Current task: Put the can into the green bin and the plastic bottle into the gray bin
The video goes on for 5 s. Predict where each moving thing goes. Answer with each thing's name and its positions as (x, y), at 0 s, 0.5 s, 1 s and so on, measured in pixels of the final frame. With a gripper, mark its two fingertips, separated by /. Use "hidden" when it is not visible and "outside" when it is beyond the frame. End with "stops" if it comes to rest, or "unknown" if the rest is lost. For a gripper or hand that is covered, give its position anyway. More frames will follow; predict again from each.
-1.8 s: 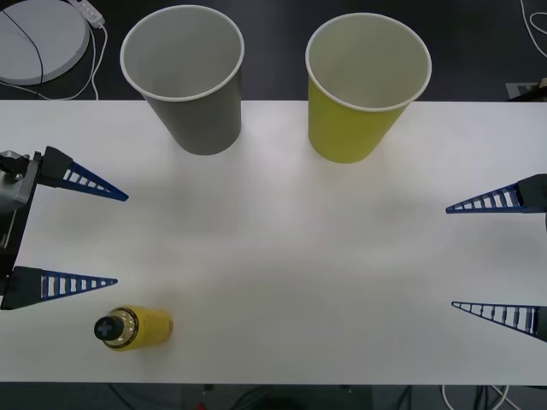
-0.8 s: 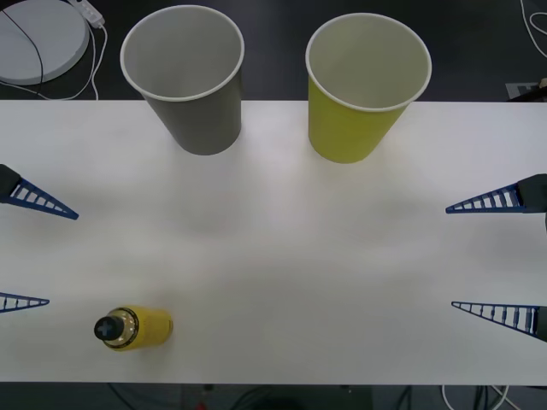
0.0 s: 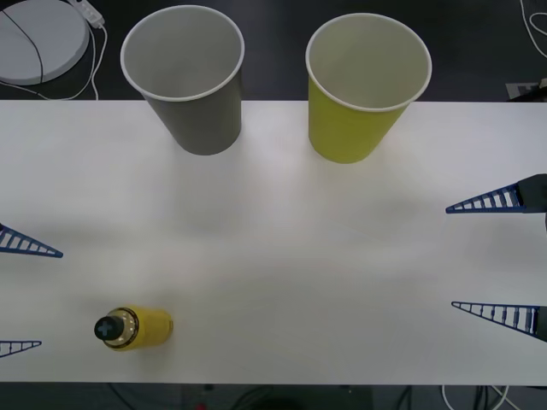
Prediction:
robot's left gripper: (39, 340)/(61, 258) (11, 373)/(35, 288) outside/(2, 309) outside outside/(17, 328) (32, 401)/(41, 323) (62, 392)/(67, 317) (88, 379)/(88, 307) (114, 373)/(114, 302) (136, 363)/(133, 293) (151, 360)/(148, 291)

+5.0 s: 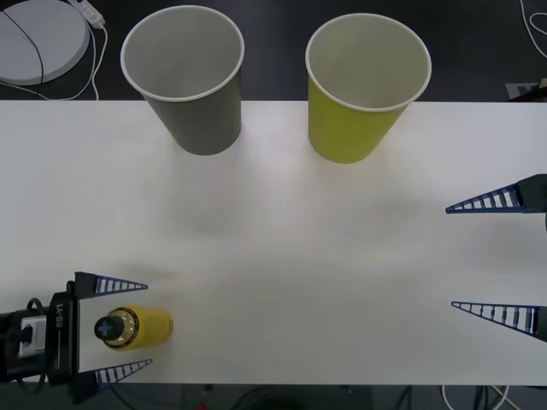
yellow plastic bottle with black cap: (134, 328) (134, 328) (133, 329) (133, 325) (120, 305) (100, 282) (86, 254) (74, 229) (60, 216) (35, 204) (9, 181)
robot's left gripper: (151, 360)/(148, 291) (153, 353)/(151, 301) (152, 336)/(152, 318) (153, 331)/(152, 313) (141, 308)/(140, 289) (118, 282)/(115, 263) (113, 248)/(106, 232) (103, 219)/(93, 205) (88, 198)/(77, 185) (65, 189)/(55, 176) (42, 167)/(32, 154)

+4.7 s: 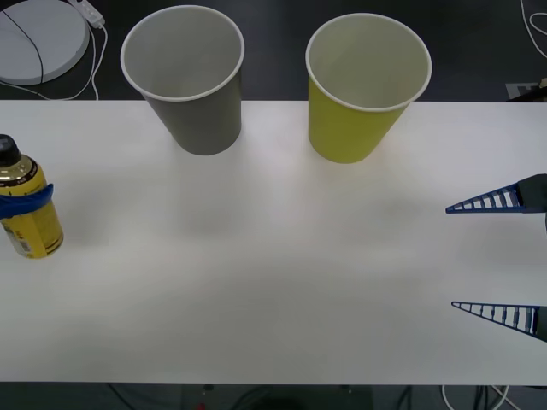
yellow plastic bottle with black cap: (25, 201) (2, 171) (0, 136) (0, 101) (5, 68) (24, 39) (44, 11) (78, 0) (123, 0) (156, 0) (178, 34)
robot's left gripper: (55, 184)/(45, 171) (32, 157)/(23, 144) (21, 134)/(13, 120) (15, 103)/(8, 89) (36, 51)/(28, 37) (62, 16)/(53, 2) outside outside outside outside outside

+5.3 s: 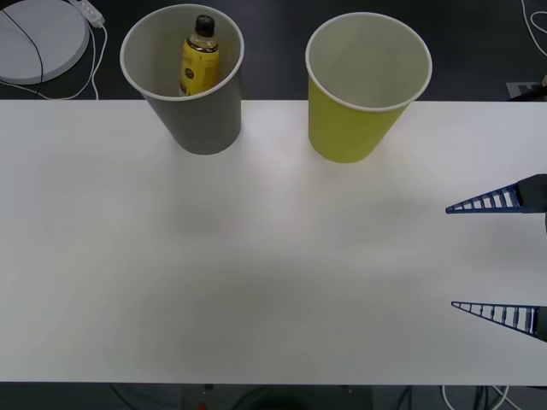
yellow plastic bottle with black cap: (198, 68) (180, 96) stops
robot's left gripper: outside outside outside (134, 21)/outside (114, 64)/(103, 15) (105, 117)/(107, 67) (109, 158)/(116, 102) (142, 175)/(145, 116) (173, 197)/(170, 135) (186, 229)/(180, 161) (203, 253)/(198, 180)

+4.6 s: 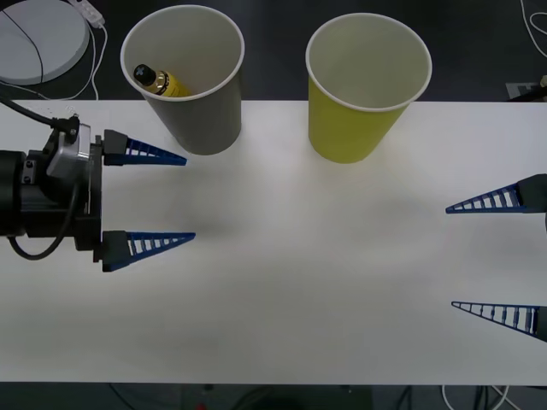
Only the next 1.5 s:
robot's left gripper: (192, 233)/(185, 165) (202, 257)/(198, 182) (175, 273)/(181, 198) (164, 275)/(172, 200)

